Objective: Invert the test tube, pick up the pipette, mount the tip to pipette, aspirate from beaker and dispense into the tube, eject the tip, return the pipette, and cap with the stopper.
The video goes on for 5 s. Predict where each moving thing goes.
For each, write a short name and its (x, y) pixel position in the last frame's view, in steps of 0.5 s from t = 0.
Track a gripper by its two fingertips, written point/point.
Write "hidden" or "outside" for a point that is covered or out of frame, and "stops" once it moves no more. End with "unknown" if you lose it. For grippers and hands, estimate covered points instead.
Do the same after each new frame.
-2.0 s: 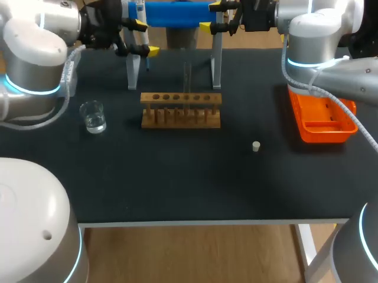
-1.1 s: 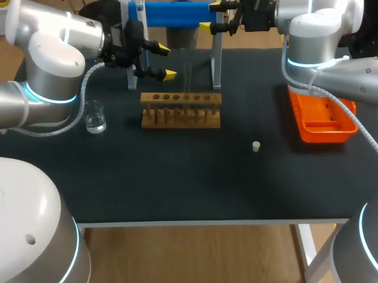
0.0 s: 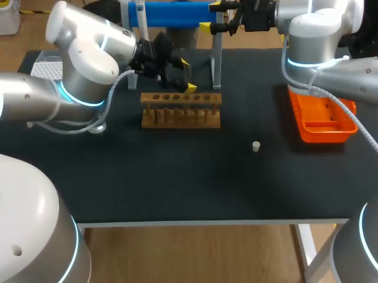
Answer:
robot's right gripper: (199, 25)/(206, 9) (199, 25)/(206, 9) (198, 25)/(206, 9) (198, 25)/(206, 9) (200, 26)/(208, 10) (235, 47)/(243, 30) (270, 90)/(276, 70) (281, 128)/(287, 107) (271, 152)/(278, 131) (262, 158)/(269, 137) (253, 160)/(261, 139)

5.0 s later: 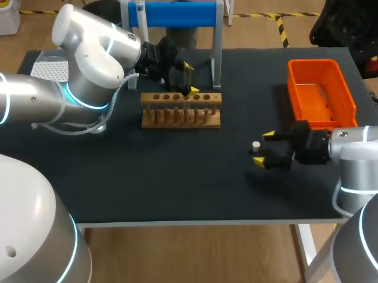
small white stopper: (256, 146) (256, 146) (256, 146) (256, 146) (256, 146) (255, 146) (255, 146) (255, 137) (252, 118) (245, 98) (235, 82)
robot's right gripper: (253, 160)/(261, 139) (248, 156)/(257, 137) (248, 153)/(258, 136) (250, 151)/(257, 139) (250, 151)/(256, 141) (250, 150)/(254, 142) (251, 147)/(253, 144) (249, 139)/(251, 136) (247, 122)/(249, 118) (242, 98)/(242, 94) (228, 81)/(227, 77)

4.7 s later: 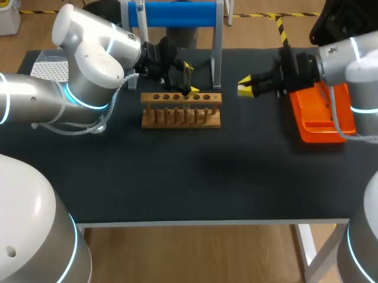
small white stopper: (242, 90) (230, 77) (219, 63) (208, 52) (201, 53) (195, 55) (193, 57) (190, 59) (188, 61) (187, 62) (187, 65)
robot's right gripper: (237, 92)/(237, 87) (221, 75)/(221, 72) (211, 59)/(211, 56) (204, 54)/(204, 50) (196, 54)/(196, 50) (191, 57)/(191, 53) (187, 58)/(187, 54) (185, 59)/(184, 55) (184, 63)/(184, 59) (184, 64)/(183, 61) (184, 68)/(184, 64)

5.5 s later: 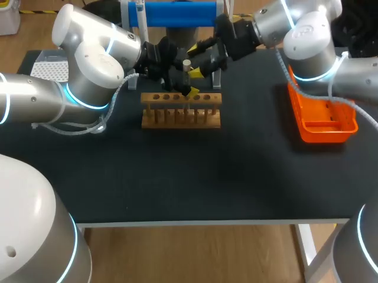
robot's right gripper: (188, 75)/(186, 58) (195, 70)/(193, 50) (197, 66)/(195, 48) (192, 57)/(191, 54) (187, 57)/(187, 57) (185, 60)/(185, 60) (184, 62)/(184, 62) (183, 63)/(183, 63) (185, 58)/(185, 57) (208, 62)/(206, 44) (231, 79)/(231, 55)

